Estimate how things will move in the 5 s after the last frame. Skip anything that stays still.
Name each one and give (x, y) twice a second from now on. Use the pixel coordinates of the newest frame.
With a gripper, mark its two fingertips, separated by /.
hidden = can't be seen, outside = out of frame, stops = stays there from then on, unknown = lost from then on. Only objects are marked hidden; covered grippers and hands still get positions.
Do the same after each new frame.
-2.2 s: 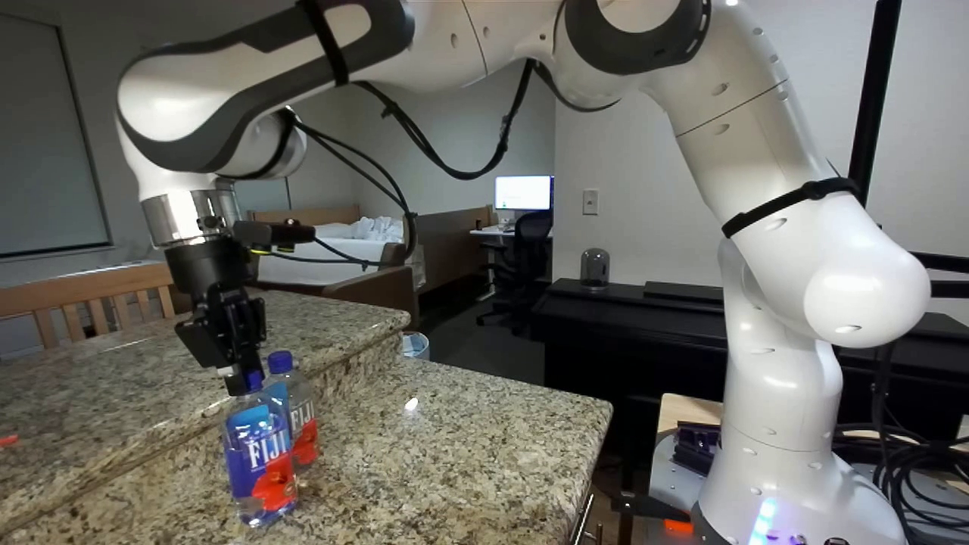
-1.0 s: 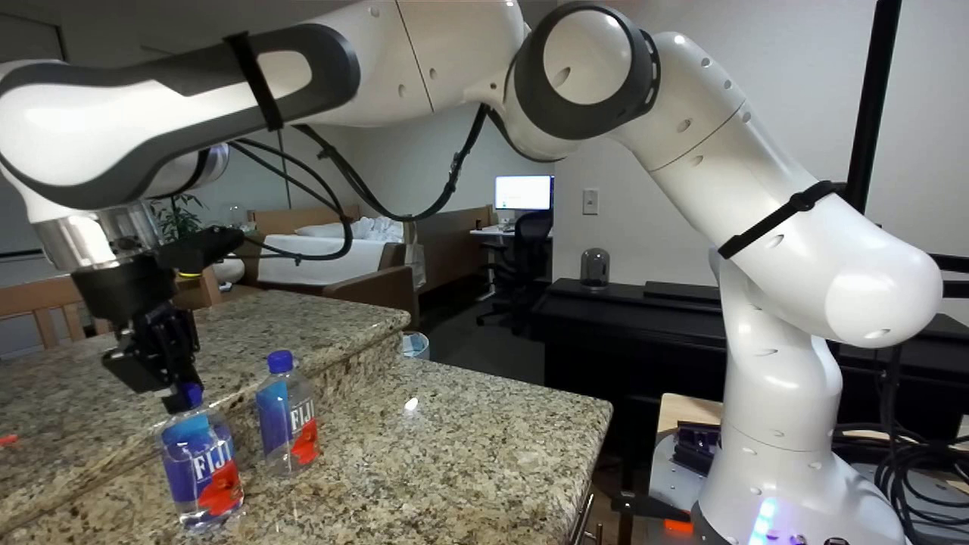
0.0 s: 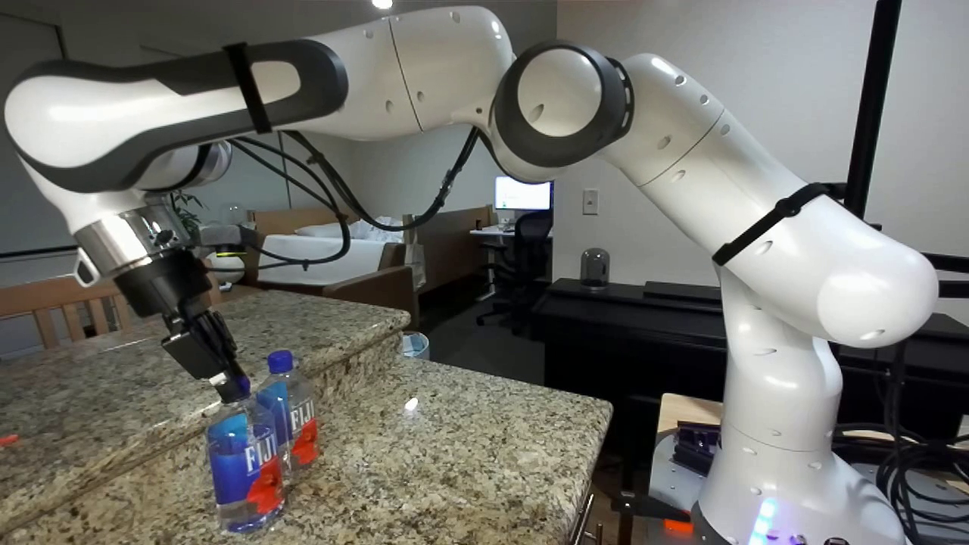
Fiji water bottle: (245, 460) (237, 454) (228, 448) (225, 443) (233, 440) (242, 438) (247, 441) stops
gripper: (243, 388)/(238, 397) (229, 390)/(223, 400) (221, 381)/(215, 390) (222, 372)/(216, 381) (233, 369)/(229, 379) (234, 370)/(230, 379) (238, 374)/(234, 383) stops

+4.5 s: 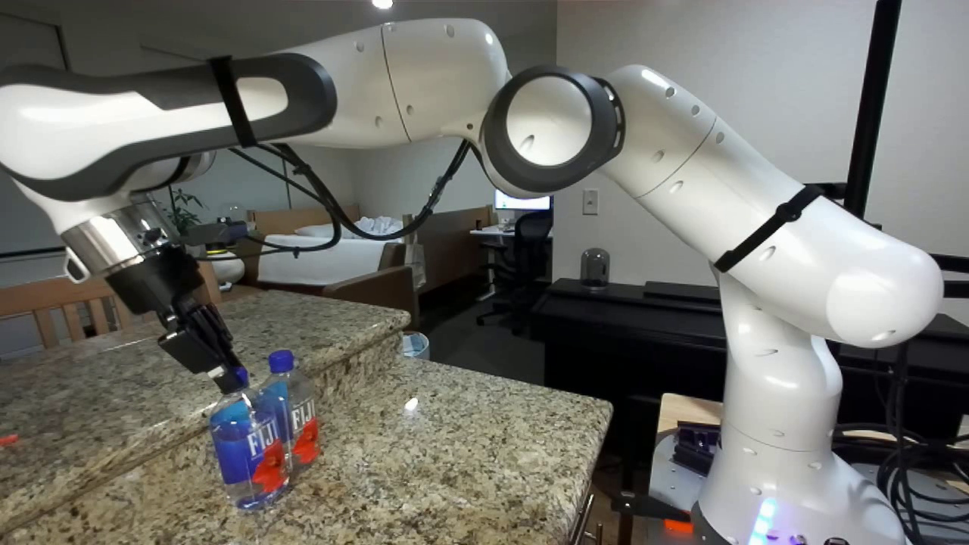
gripper: (240, 377)/(236, 387) (240, 377)/(235, 387) (237, 366)/(227, 387) (235, 359)/(222, 385) (224, 354)/(199, 380) (184, 347)/(121, 382) (178, 348)/(102, 387) (199, 364)/(111, 405) (248, 352)/(168, 387) (286, 363)/(214, 398) (274, 387)/(198, 420)

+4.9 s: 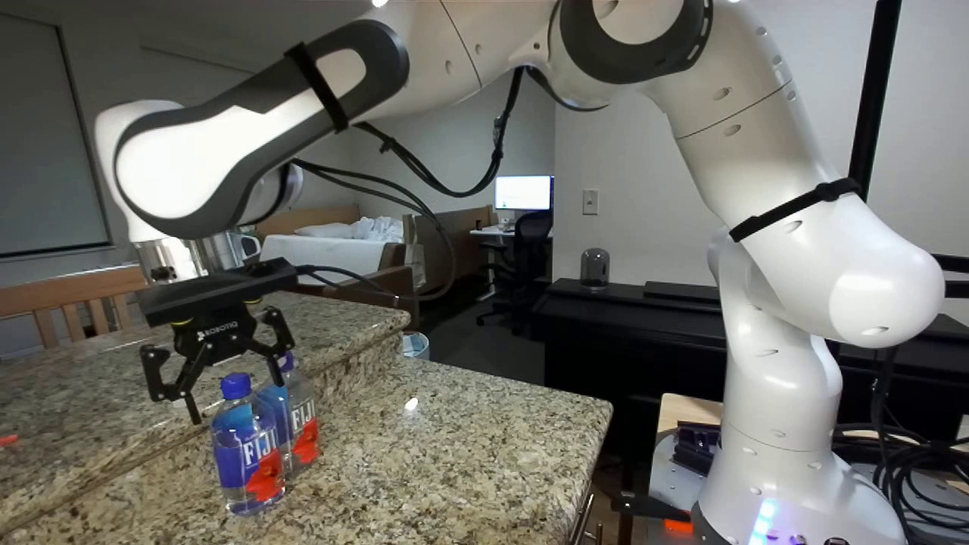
gripper: (277, 385)/(202, 418) (260, 391)/(190, 420) (245, 396)/(205, 411) (258, 382)/(184, 411) (257, 378)/(180, 410) (255, 388)/(206, 410) (252, 393)/(225, 406) (252, 393)/(224, 406) (243, 393)/(215, 405) (247, 389)/(221, 400) (251, 386)/(225, 396)

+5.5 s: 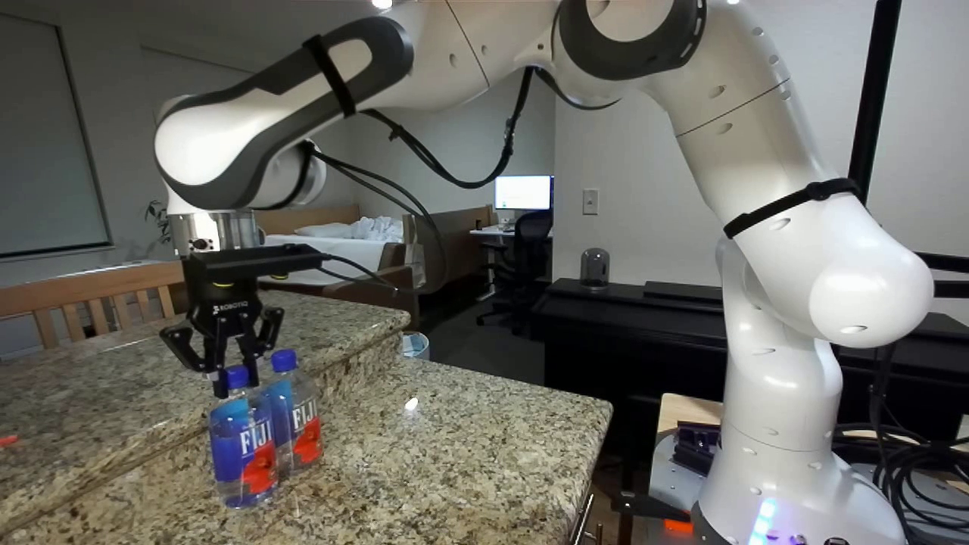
gripper: (251, 386)/(225, 395) (248, 389)/(222, 400) (253, 392)/(227, 403) (251, 392)/(225, 403) (247, 389)/(221, 400) (247, 388)/(221, 399) (246, 388)/(220, 400) (252, 385)/(227, 397) (252, 385)/(227, 396) (258, 382)/(218, 400) (266, 370)/(198, 400)

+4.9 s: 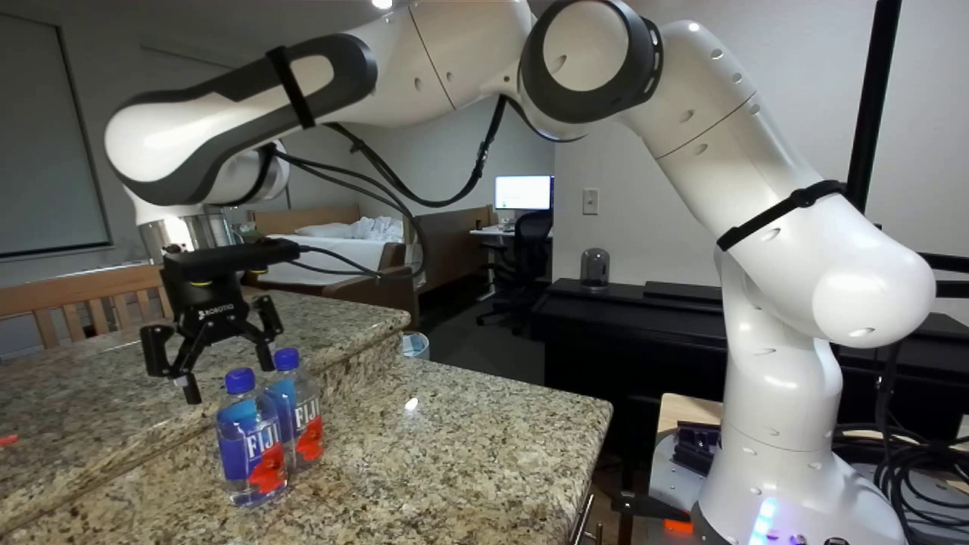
gripper: (267, 372)/(201, 401) (241, 348)/(167, 373) (234, 349)/(164, 371) (288, 407)/(259, 424) (317, 449)/(312, 452) (316, 456)/(310, 460) (304, 454)/(297, 458) (303, 450)/(296, 454) (301, 450)/(294, 453) (278, 435)/(271, 438) (269, 429)/(262, 432)

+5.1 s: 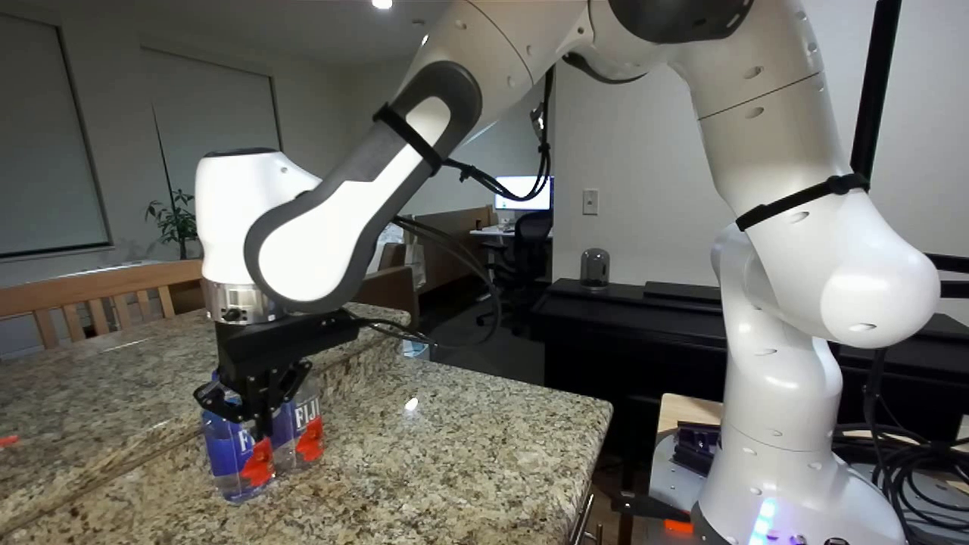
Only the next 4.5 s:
gripper: (265, 433)/(258, 437) (282, 454)/(275, 458) (309, 449)/(302, 453) (326, 427)/(320, 430) (332, 420)/(326, 423) (329, 422)/(323, 425) (324, 420)/(318, 422) (320, 428)/(314, 430) (313, 429)/(308, 431) (307, 426)/(301, 428)

